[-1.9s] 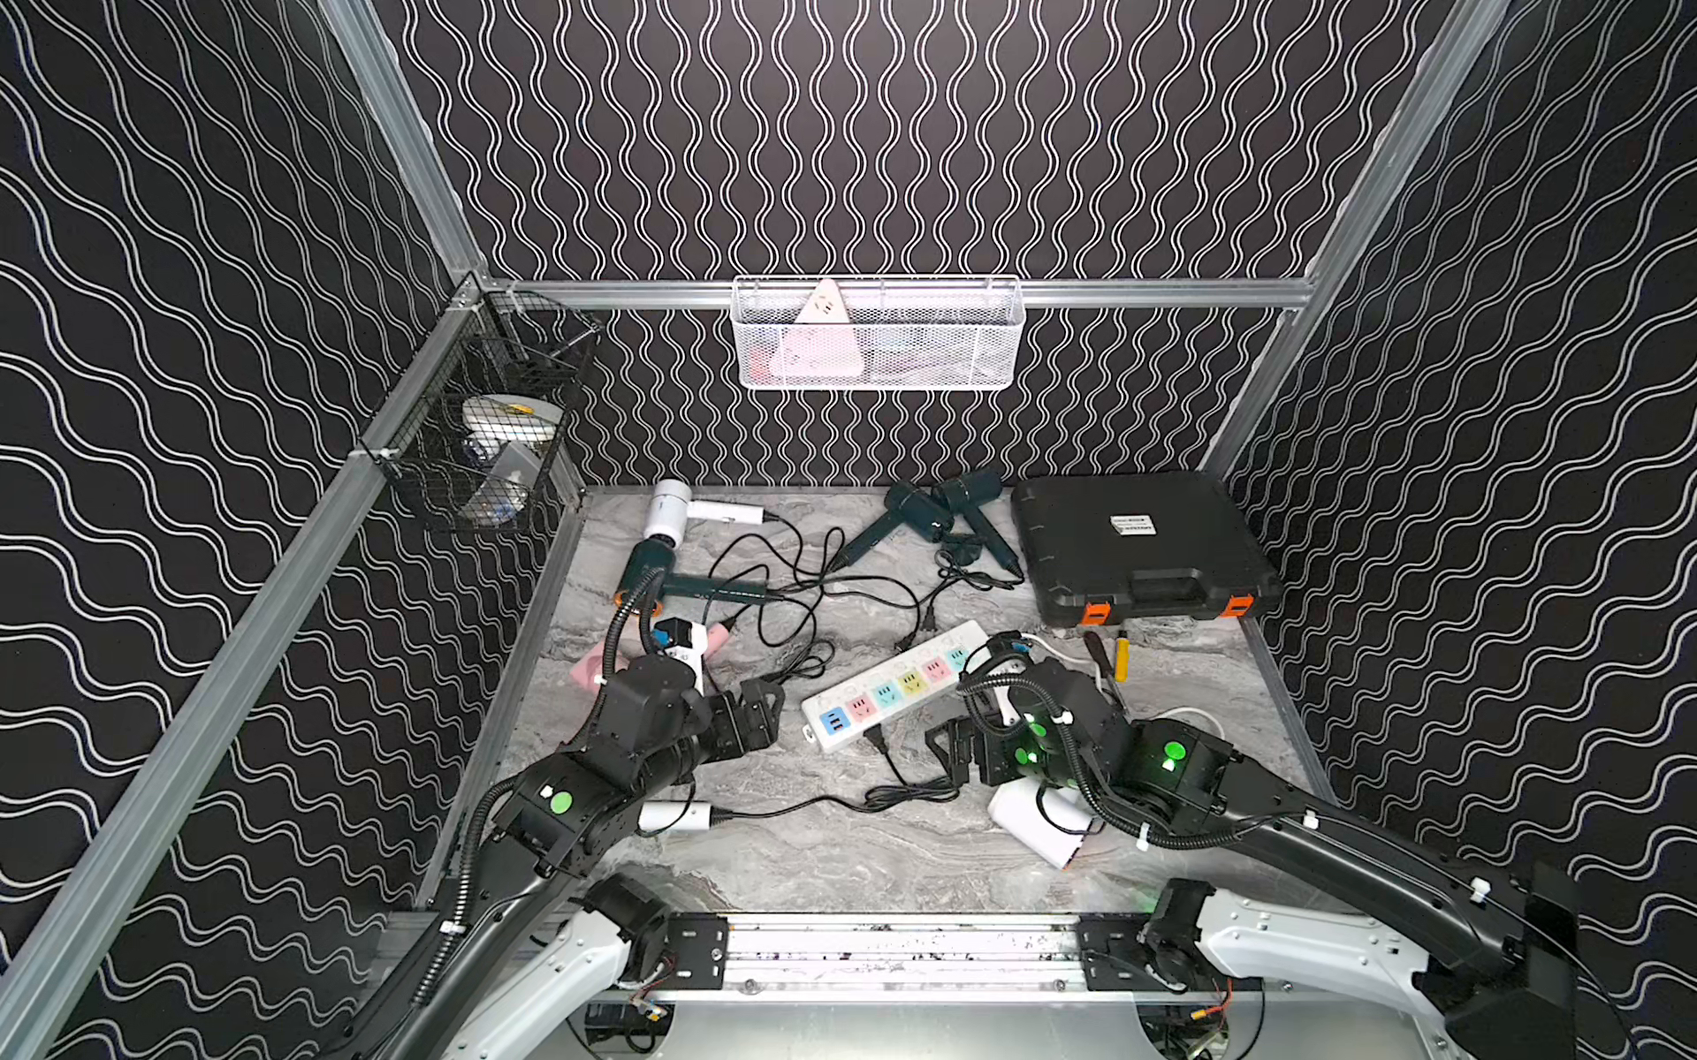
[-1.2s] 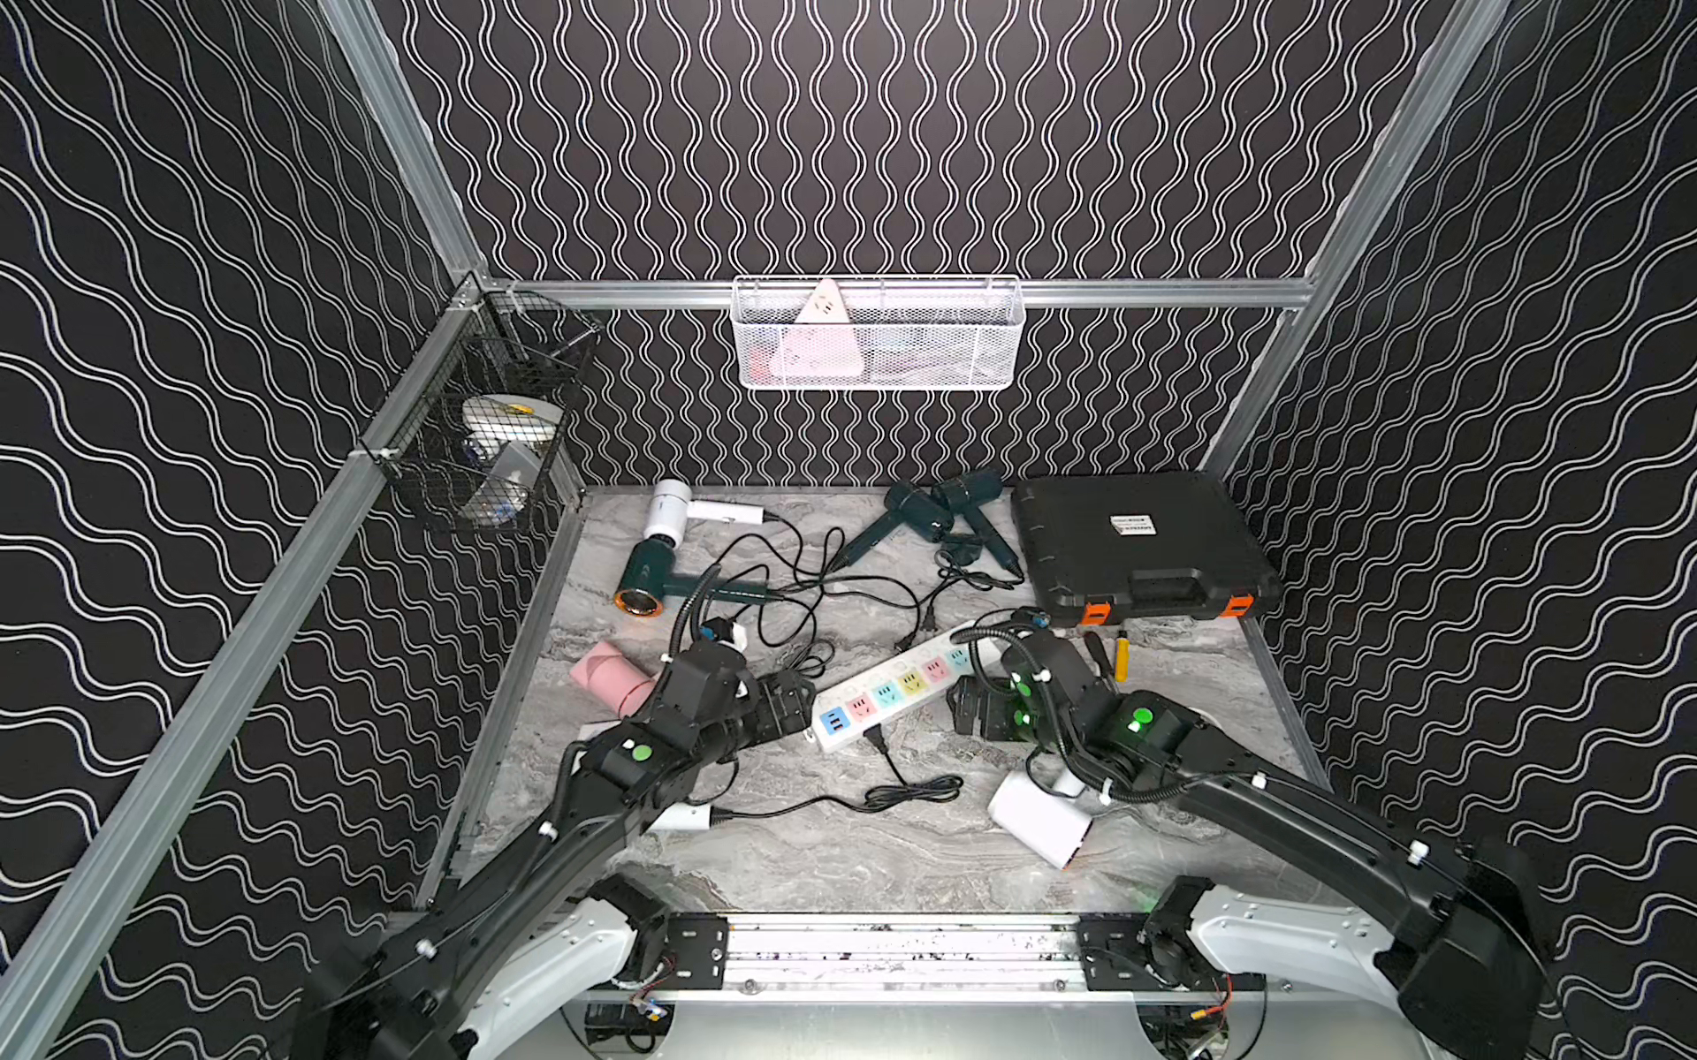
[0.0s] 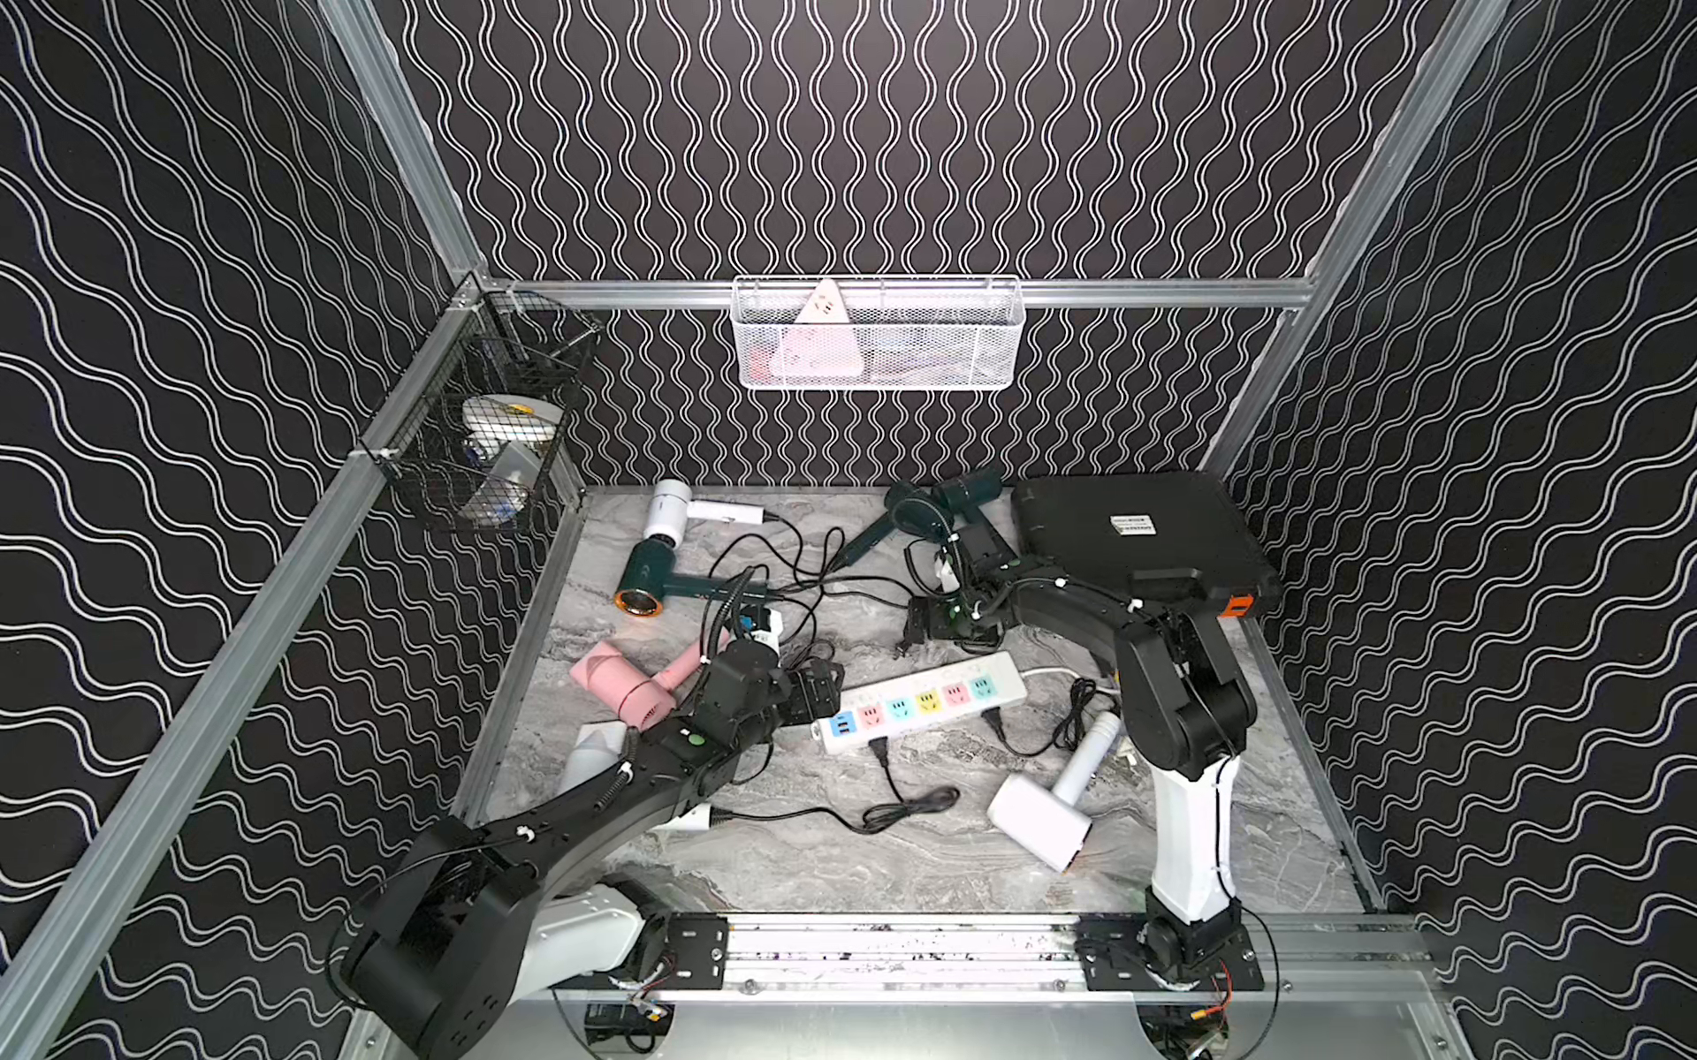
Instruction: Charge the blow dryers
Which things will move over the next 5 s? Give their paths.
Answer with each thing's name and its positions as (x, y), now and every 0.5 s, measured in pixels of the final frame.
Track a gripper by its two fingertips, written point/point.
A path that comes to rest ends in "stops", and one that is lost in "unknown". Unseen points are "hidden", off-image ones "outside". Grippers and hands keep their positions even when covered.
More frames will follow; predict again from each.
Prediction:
black plug: hidden hidden hidden (928, 617) (929, 622) (930, 627) (946, 615) (980, 605) (976, 623) (965, 632) (948, 638)
black plug: (904, 641) (904, 641) (904, 641) (904, 641) (902, 644) (899, 646) (894, 650) (887, 660) (888, 678) stops
robot's left gripper: (786, 679)/(843, 671) (786, 674)/(843, 668) (782, 675)/(839, 669) (781, 674)/(839, 668) (782, 675)/(840, 668) (782, 675)/(840, 669) (782, 673)/(840, 667) (782, 673)/(840, 667) (791, 678)/(847, 672) (834, 682)/(881, 684) (855, 683)/(900, 690)
robot's right gripper: (907, 639)/(958, 641) (925, 647)/(978, 649) (954, 605)/(988, 608) (936, 607)/(951, 608) (927, 610)/(941, 611) (922, 616)/(942, 617) (940, 613)/(944, 613) (983, 582)/(987, 583) (973, 604)/(977, 605) (958, 613)/(962, 614) (947, 618)/(950, 620)

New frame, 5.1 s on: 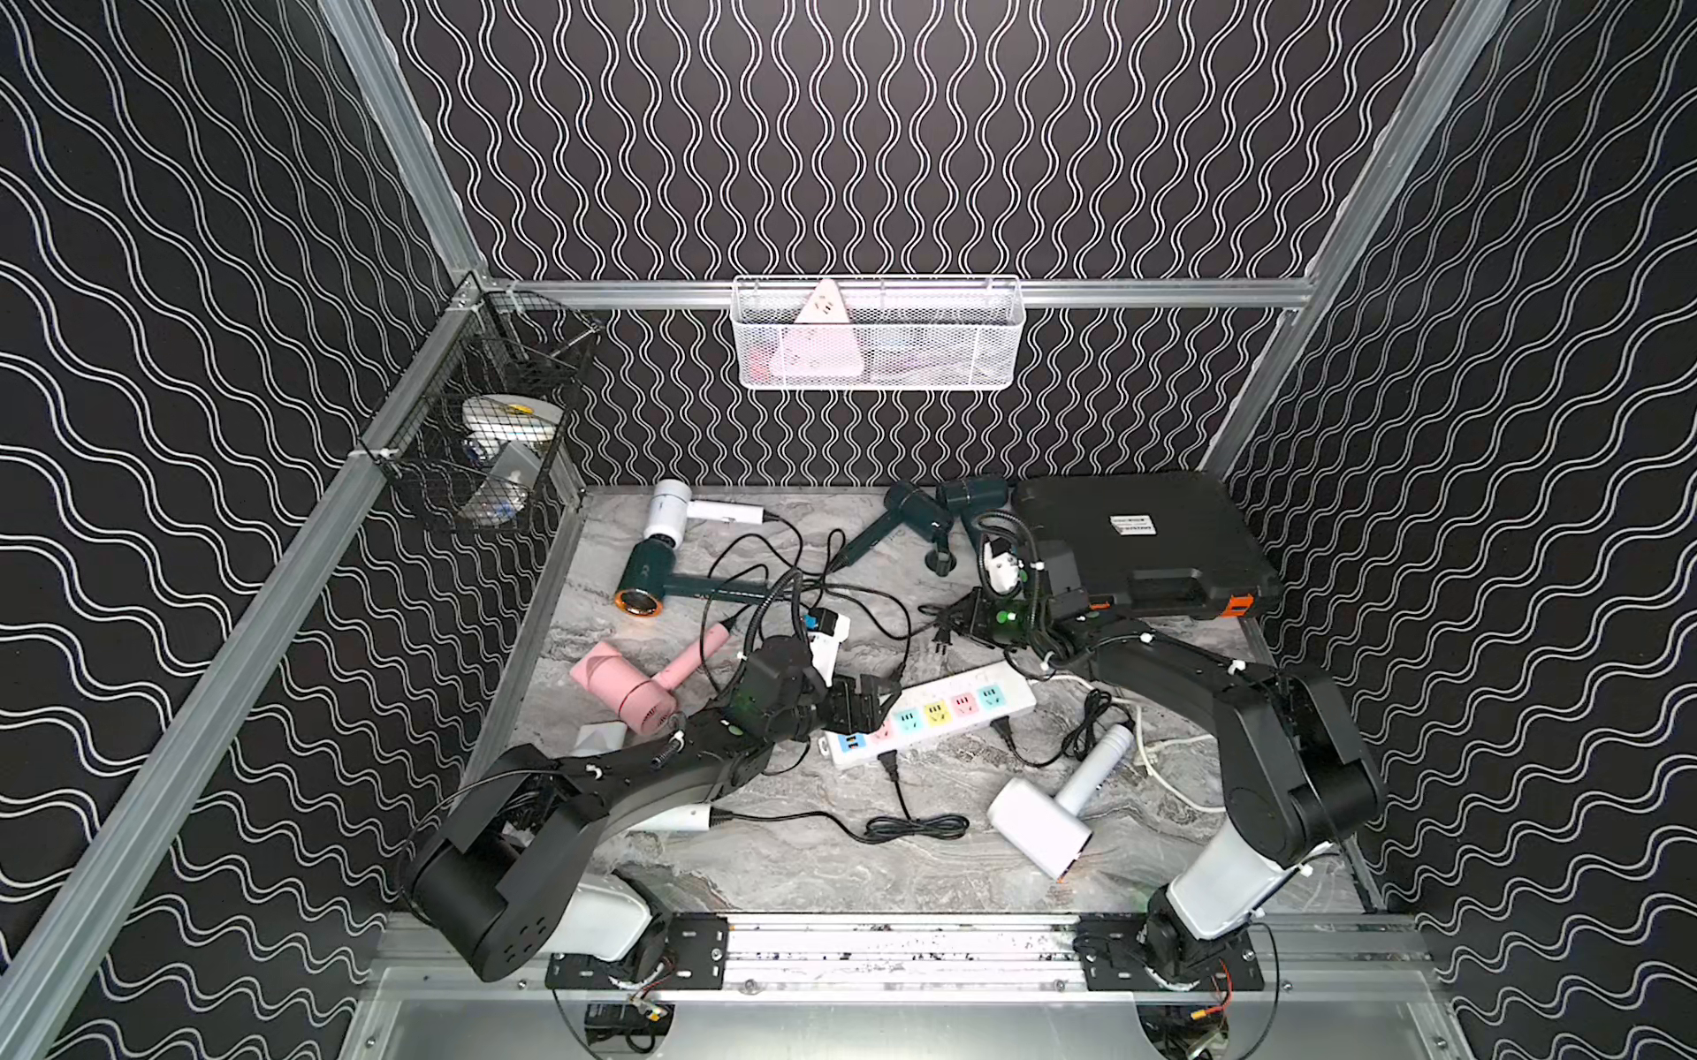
robot's left gripper: (856, 684)/(900, 690) (859, 692)/(903, 699) (869, 671)/(914, 681) (874, 665)/(919, 675) (898, 680)/(938, 691) (912, 687)/(952, 701) (923, 691)/(947, 700) (932, 696)/(934, 696) stops
robot's right gripper: (939, 616)/(942, 618) (928, 630)/(932, 631) (925, 646)/(929, 647) (959, 629)/(963, 631) (961, 620)/(963, 622) (942, 635)/(945, 637) (924, 641)/(927, 643) (916, 651)/(919, 653) (927, 617)/(941, 627) (925, 637)/(939, 648) (919, 656)/(923, 659)

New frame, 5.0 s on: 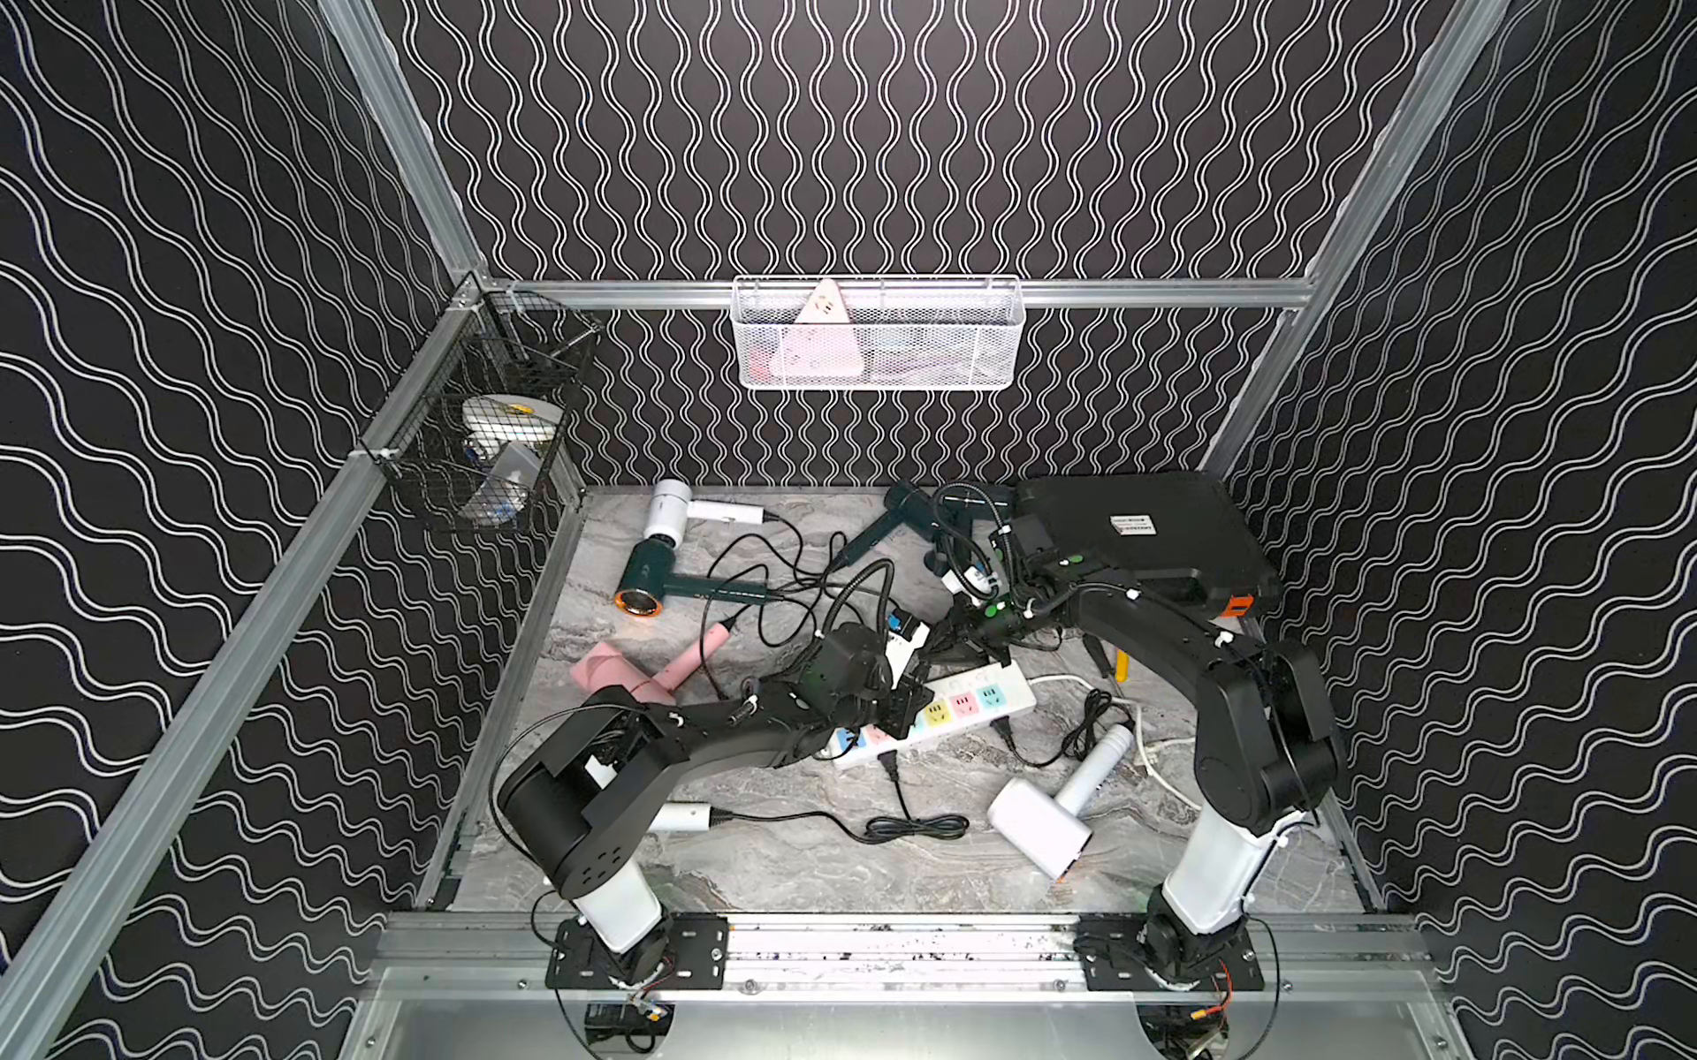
black plug: hidden (944, 676) (982, 667) (997, 666) (1008, 668) hidden hidden hidden hidden hidden (989, 681)
robot's left gripper: (930, 695)/(933, 697) (899, 680)/(944, 702) (858, 667)/(908, 674) (860, 666)/(909, 672) (859, 665)/(909, 671) (859, 665)/(909, 671) (859, 664)/(908, 671) (858, 661)/(907, 667) (852, 661)/(903, 666) (818, 652)/(874, 654) (786, 655)/(841, 645)
robot's right gripper: (919, 656)/(923, 659) (945, 662)/(948, 663) (983, 658)/(987, 657) (999, 643)/(1004, 642) (1006, 643)/(1011, 642) (996, 656)/(1001, 656) (992, 670)/(997, 670) (995, 683)/(1000, 683) (986, 677)/(997, 678) (952, 651)/(1005, 653) (878, 653)/(915, 657)

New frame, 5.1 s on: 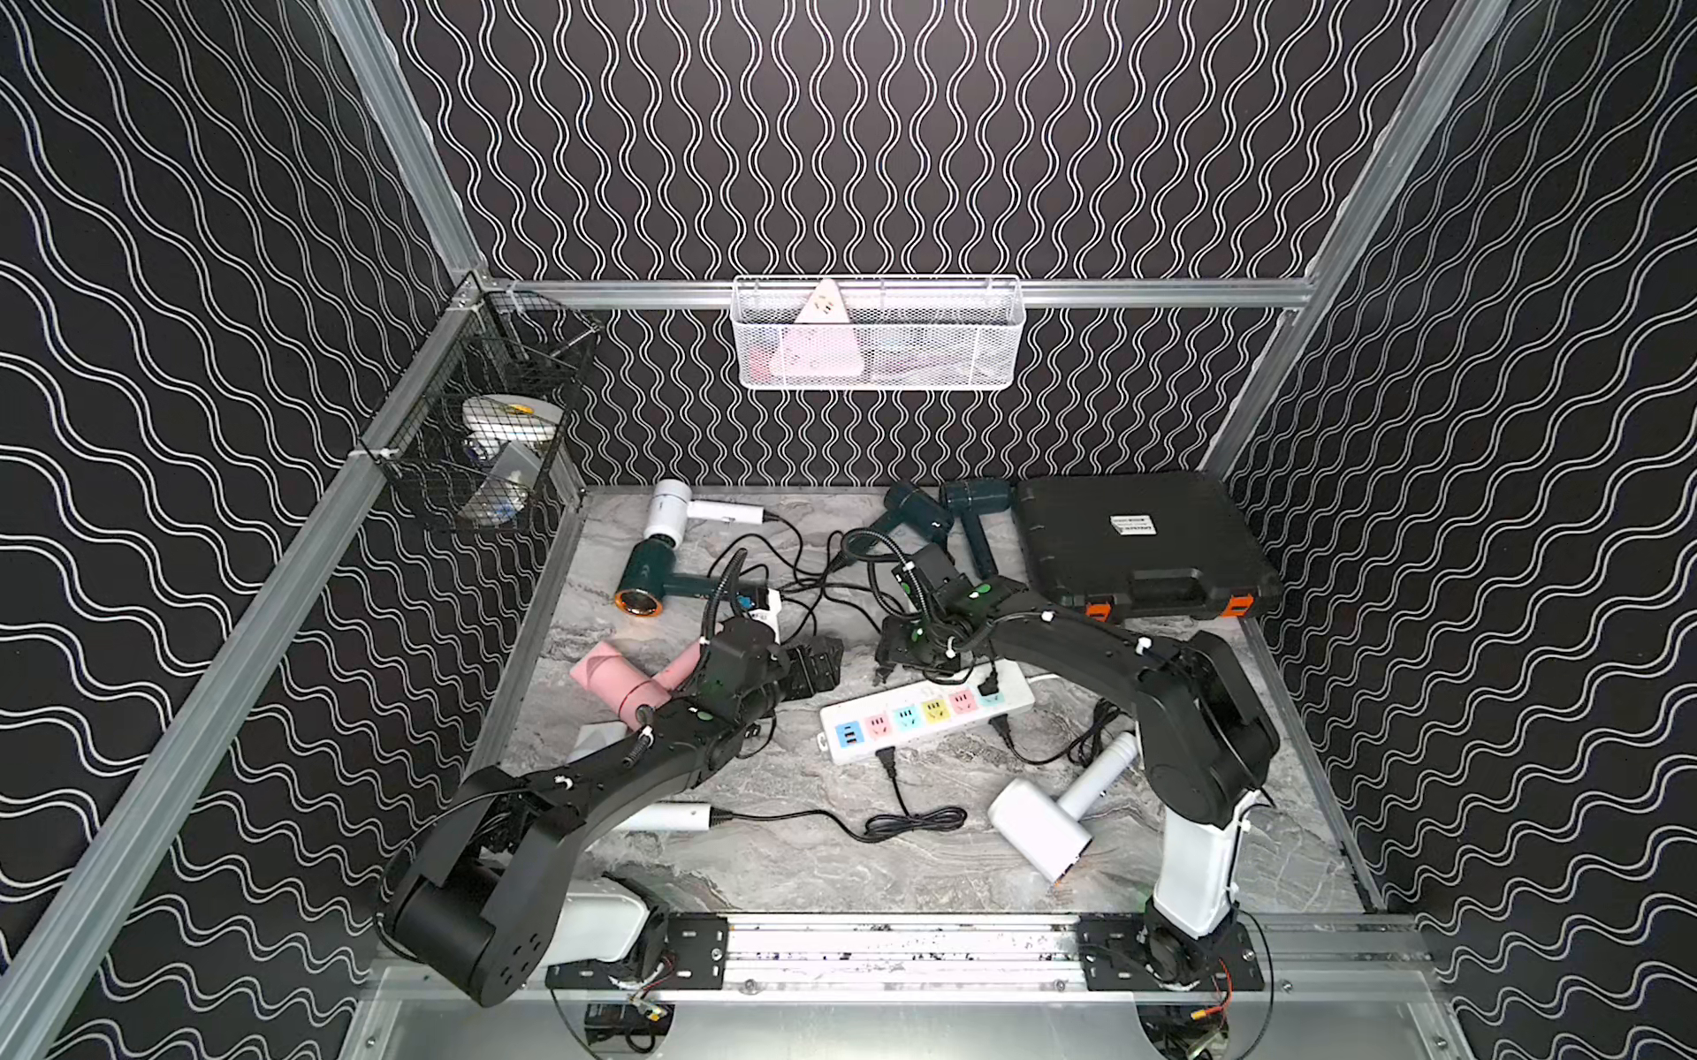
black plug: (883, 670) (883, 670) (877, 660) (886, 649) (923, 659) hidden hidden hidden hidden (911, 658) (910, 660)
robot's left gripper: (786, 656)/(841, 645) (790, 659)/(843, 647) (793, 660)/(846, 650) (798, 658)/(850, 649) (798, 657)/(849, 649) (796, 657)/(848, 648) (852, 664)/(900, 669) (881, 667)/(926, 682) (903, 677)/(918, 683) stops
robot's right gripper: (878, 656)/(912, 661) (876, 659)/(899, 670) (872, 653)/(880, 658) (880, 633)/(883, 635) (918, 647)/(922, 648) (948, 653)/(953, 653) (940, 607)/(945, 609) (925, 629)/(930, 631) (914, 646)/(918, 648) (918, 641)/(938, 652) (916, 630)/(936, 648)

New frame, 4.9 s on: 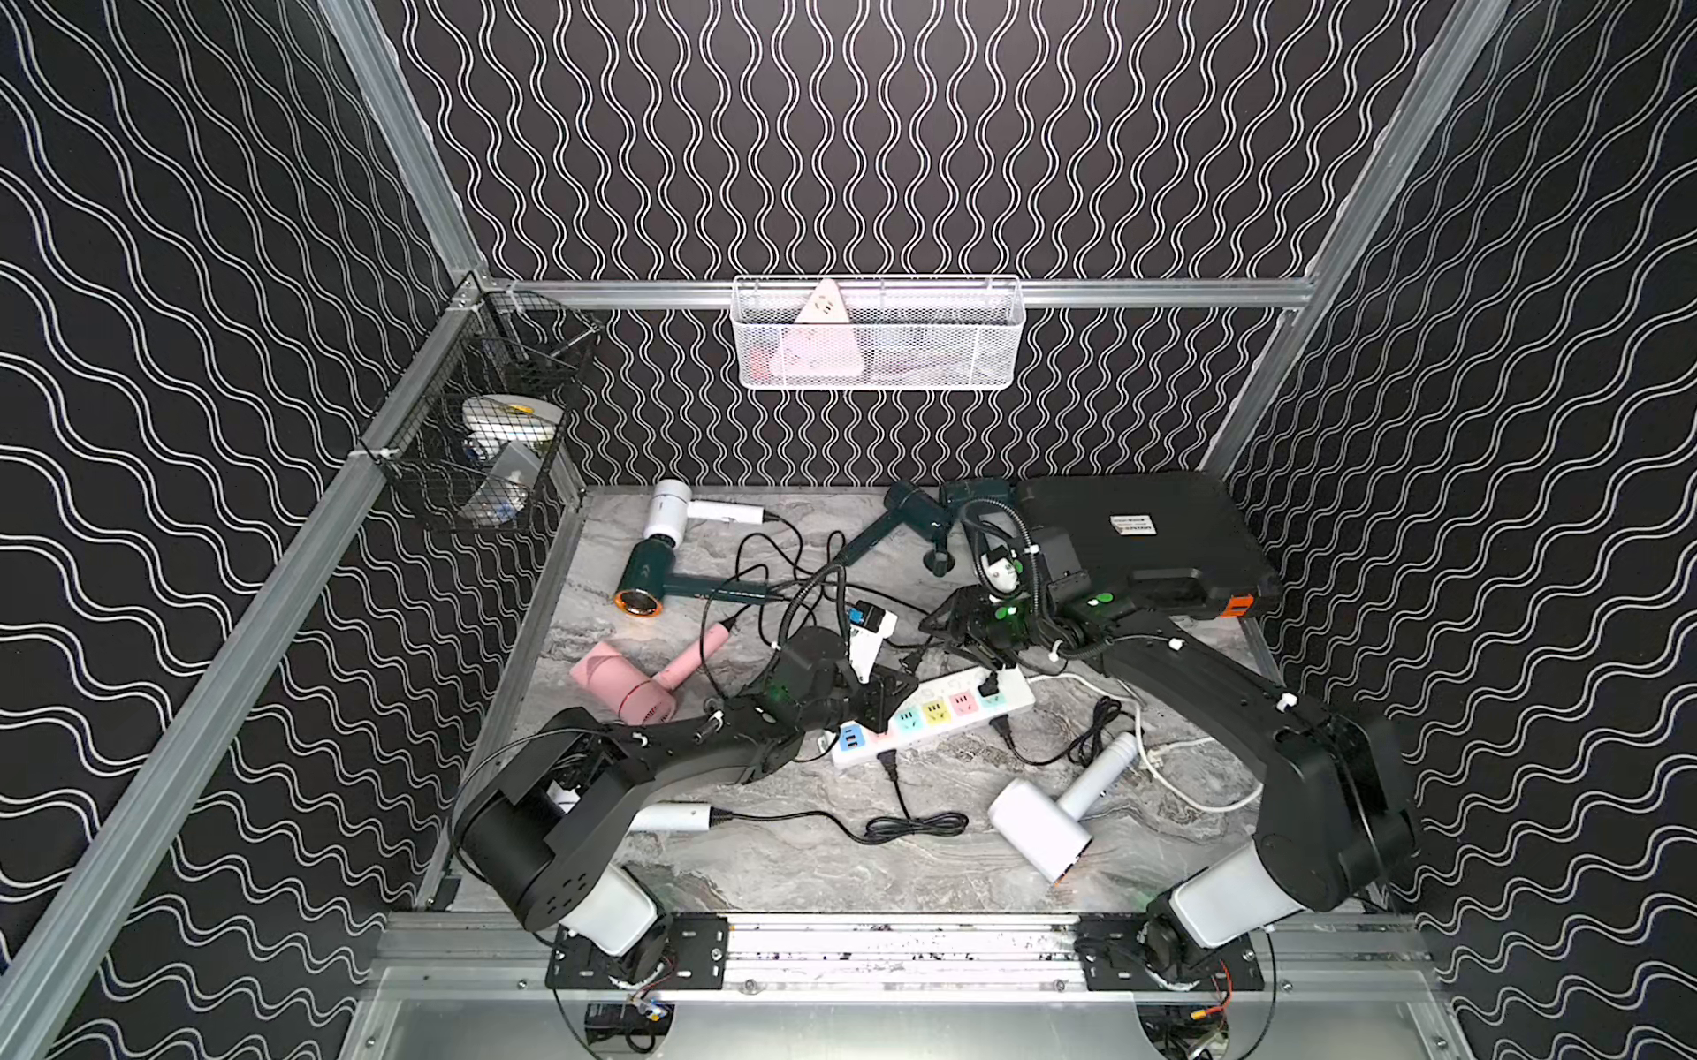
black plug: (909, 660) (912, 660) (923, 660) (945, 688) (956, 694) (956, 697) (955, 697) (953, 697) (948, 685) (942, 664) (925, 668)
robot's left gripper: (914, 682)/(918, 684) (916, 681)/(920, 683) (896, 670)/(931, 687) (829, 655)/(881, 659) (827, 657)/(877, 657) (827, 657)/(878, 658) (841, 661)/(881, 664) (906, 698)/(923, 701) (905, 707)/(929, 710) (896, 692)/(940, 702) (911, 693)/(937, 701)
robot's right gripper: (920, 627)/(943, 645) (911, 635)/(920, 649) (924, 635)/(926, 637) (941, 674)/(945, 673) (955, 658)/(959, 657) (955, 661)/(959, 661) (958, 665)/(961, 665) (954, 658)/(958, 658) (949, 627)/(951, 628) (940, 622)/(943, 623) (920, 640)/(922, 641)

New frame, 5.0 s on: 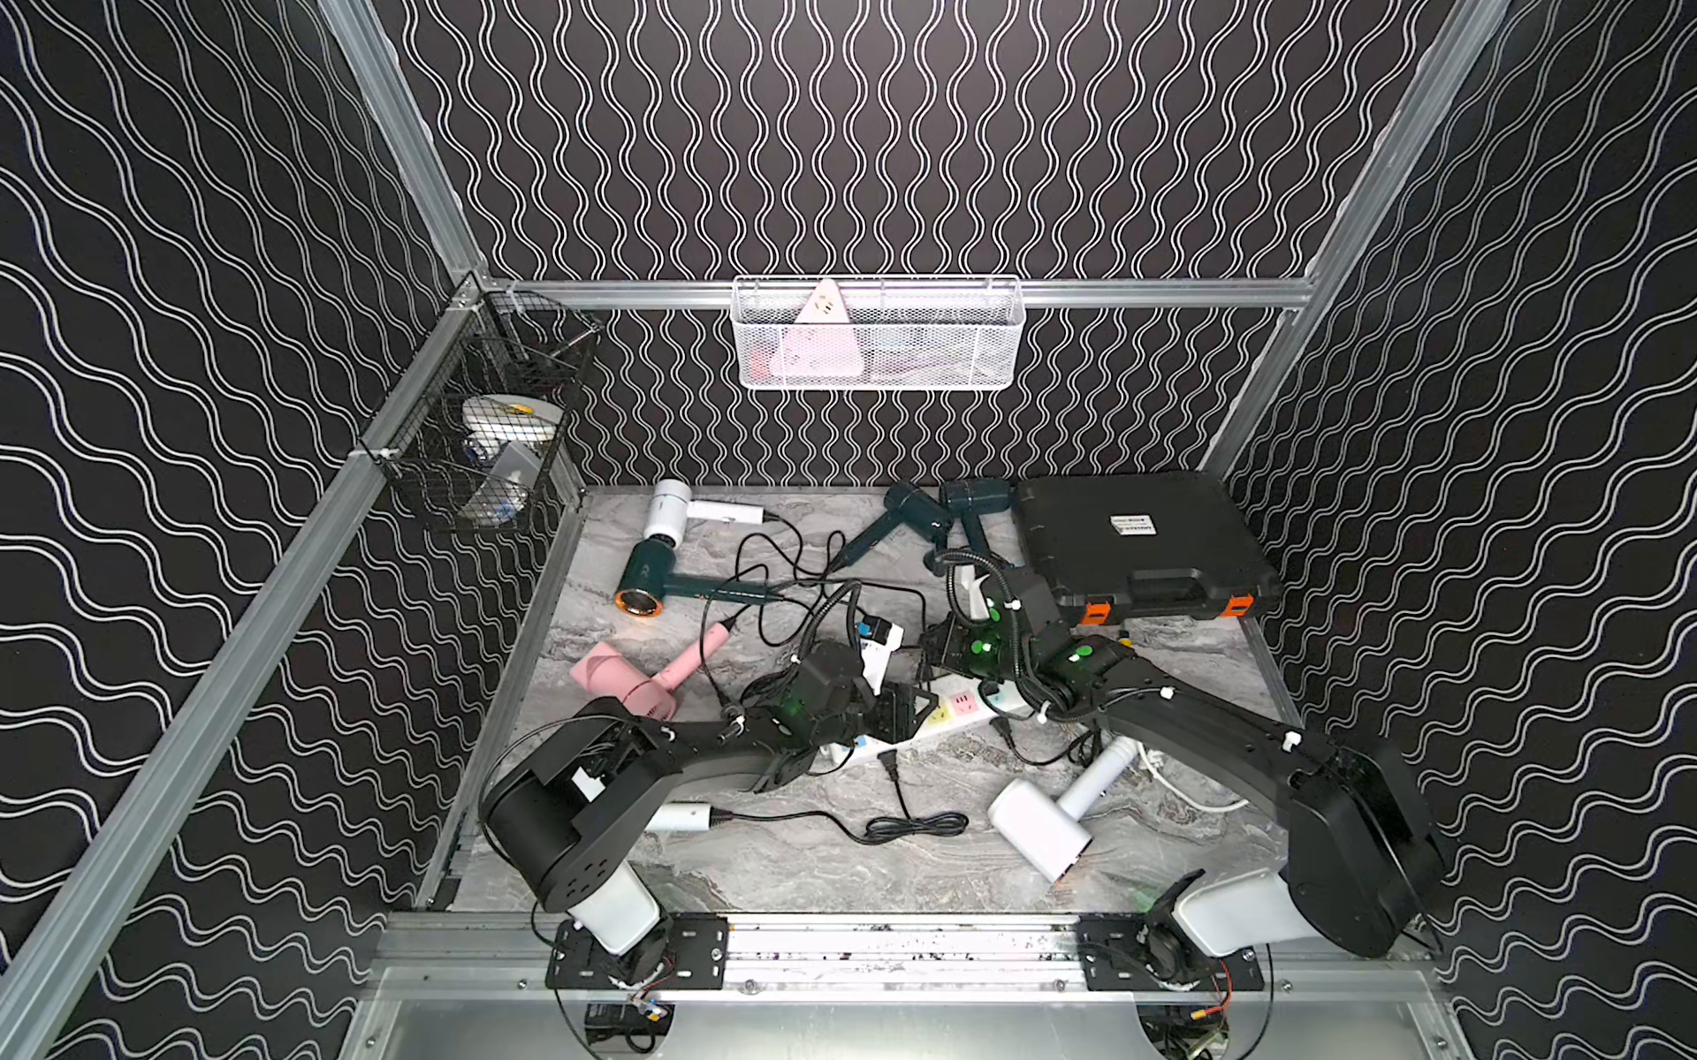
robot's left gripper: (911, 693)/(937, 701) (927, 695)/(929, 696) (924, 690)/(925, 691) (908, 684)/(928, 691) (924, 681)/(958, 691) (948, 682)/(971, 689) (932, 702)/(940, 705) (931, 701)/(939, 705) (936, 703)/(944, 709) (934, 706)/(941, 712) (903, 674)/(934, 691)
robot's right gripper: (920, 640)/(922, 641) (918, 640)/(920, 641) (917, 637)/(934, 644) (942, 647)/(977, 659) (967, 629)/(1016, 654) (978, 627)/(1033, 659) (958, 637)/(997, 664) (931, 665)/(954, 684) (920, 686)/(935, 698) (928, 696)/(931, 698) (939, 689)/(945, 691)

